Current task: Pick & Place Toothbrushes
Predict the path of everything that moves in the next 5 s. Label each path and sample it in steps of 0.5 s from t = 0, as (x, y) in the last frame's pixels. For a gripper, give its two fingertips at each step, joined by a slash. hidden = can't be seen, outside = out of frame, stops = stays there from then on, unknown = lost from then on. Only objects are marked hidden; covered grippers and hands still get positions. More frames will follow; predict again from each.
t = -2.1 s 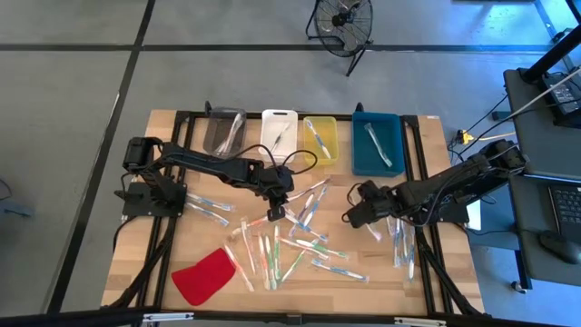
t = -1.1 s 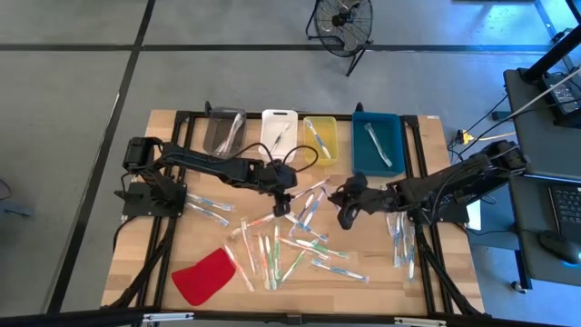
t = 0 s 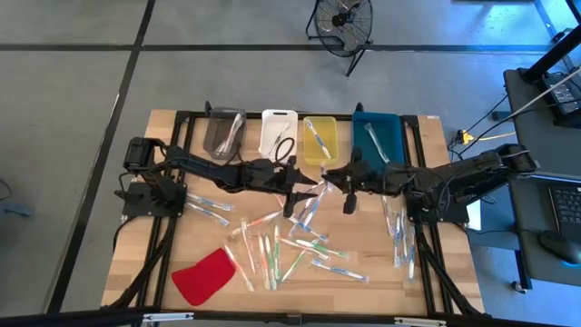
wrapped purple toothbrush: (326, 178) (319, 179) (315, 180) (312, 179) (309, 177) (303, 169) (287, 131) (274, 104) (272, 108) (275, 119) (274, 124)
robot's left gripper: (318, 184)/(318, 194) (320, 177)/(320, 187) (320, 178)/(320, 186) (320, 182)/(320, 183) (318, 183)/(318, 184) (309, 169)/(309, 170) (290, 131)/(290, 132) (277, 101)/(278, 102) (277, 112)/(278, 113) (279, 123)/(279, 123) (277, 127)/(278, 127)
robot's right gripper: (322, 175)/(322, 173) (315, 174)/(315, 172) (311, 176)/(311, 174) (310, 177)/(311, 175) (310, 181)/(312, 171) (316, 185)/(319, 171) (320, 191)/(322, 181) (322, 192)/(323, 184) stops

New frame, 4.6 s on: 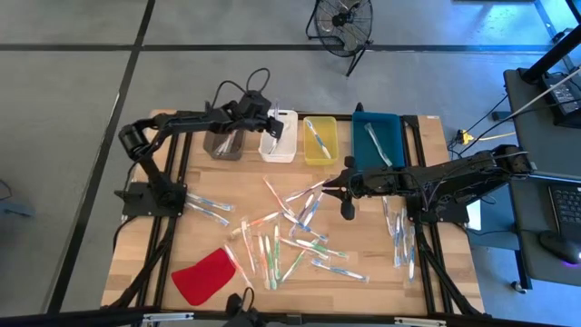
wrapped purple toothbrush: (275, 122) (274, 124) (273, 125) (277, 129) (281, 132) (284, 135) stops
robot's left gripper: (279, 124)/(279, 125) (277, 127)/(278, 128) (275, 129)/(276, 130) (276, 128)/(277, 128) (275, 127)/(278, 129) (274, 122)/(280, 126) (268, 145)/(272, 152) (266, 182)/(269, 190) (258, 202)/(262, 210) (255, 212)/(259, 221) (256, 208)/(261, 216)
robot's right gripper: (322, 191)/(323, 186) (322, 191)/(323, 186) (323, 191)/(324, 187) (323, 191)/(324, 187) (323, 191)/(324, 187) (324, 194)/(324, 189) (323, 201)/(324, 189) (324, 211)/(323, 198) (324, 201)/(324, 191) (334, 192)/(336, 182) (363, 211)/(367, 206)

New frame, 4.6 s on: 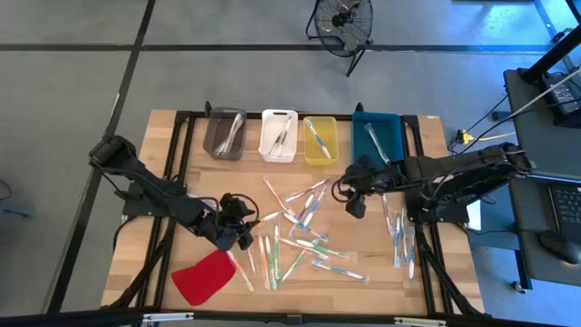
robot's left gripper: (255, 213)/(260, 221) (256, 208)/(260, 217) (257, 203)/(262, 211) (267, 196)/(270, 205) (274, 196)/(276, 206) (275, 198)/(276, 208) (279, 197)/(280, 207) stops
robot's right gripper: (340, 193)/(343, 184) (368, 211)/(372, 208) (380, 214)/(386, 211) (386, 240)/(394, 238) (389, 251)/(400, 249) (392, 258)/(402, 257) (392, 258)/(403, 256) (392, 260)/(402, 258) (392, 261)/(400, 260) (393, 261)/(397, 261) (392, 260)/(394, 260)

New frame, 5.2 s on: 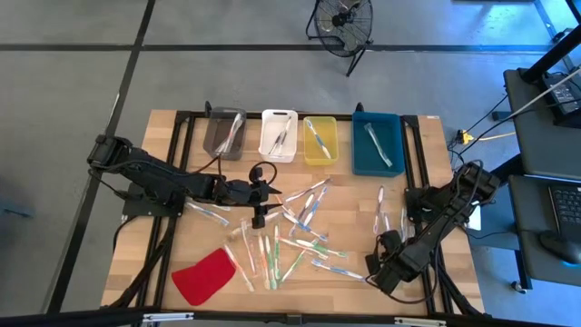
wrapped blue toothbrush: (390, 237) (387, 240) (374, 240) (345, 225) (317, 200) (307, 172) (309, 146) (310, 119) (313, 124) (315, 129) (316, 131)
robot's right gripper: (392, 261)/(394, 260) (389, 263)/(391, 263) (375, 263)/(377, 263) (349, 250)/(351, 249) (323, 222)/(324, 221) (308, 186)/(309, 184) (309, 156)/(310, 155) (319, 138)/(320, 137) (320, 143)/(321, 142) (324, 148)/(326, 147) (325, 153)/(327, 152)

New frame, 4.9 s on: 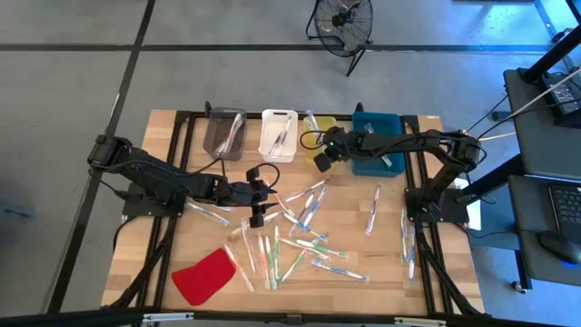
robot's right gripper: (326, 152)/(327, 151) (325, 150)/(327, 149) (323, 153)/(324, 152) (321, 155)/(324, 153) (321, 154)/(329, 149) (324, 175)/(328, 170) (323, 181)/(323, 181) (318, 170)/(318, 170) (317, 164)/(317, 163) (318, 160)/(318, 160) (321, 156)/(321, 156)

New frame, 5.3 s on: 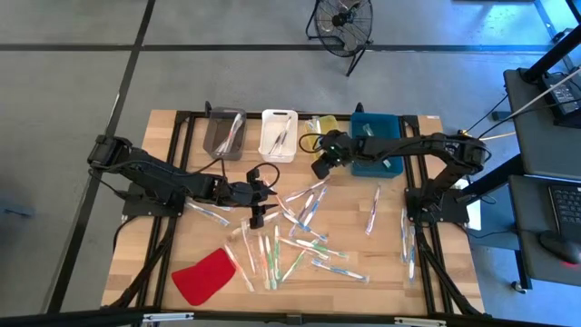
robot's left gripper: (277, 195)/(278, 205) (277, 195)/(278, 205) (277, 195)/(278, 205) (277, 195)/(278, 205) (277, 195)/(278, 205) (277, 195)/(278, 205) (277, 195)/(278, 205) (277, 195)/(278, 205) (276, 194)/(278, 204) (272, 185)/(273, 195) (274, 171)/(273, 181)
robot's right gripper: (319, 158)/(319, 158) (316, 158)/(316, 158) (317, 157)/(317, 157) (310, 161)/(310, 161) (315, 153)/(315, 153) (321, 177)/(321, 177) (315, 169)/(315, 169) (315, 159)/(315, 159) (311, 158)/(312, 158) (324, 160)/(324, 159) (339, 170)/(339, 170)

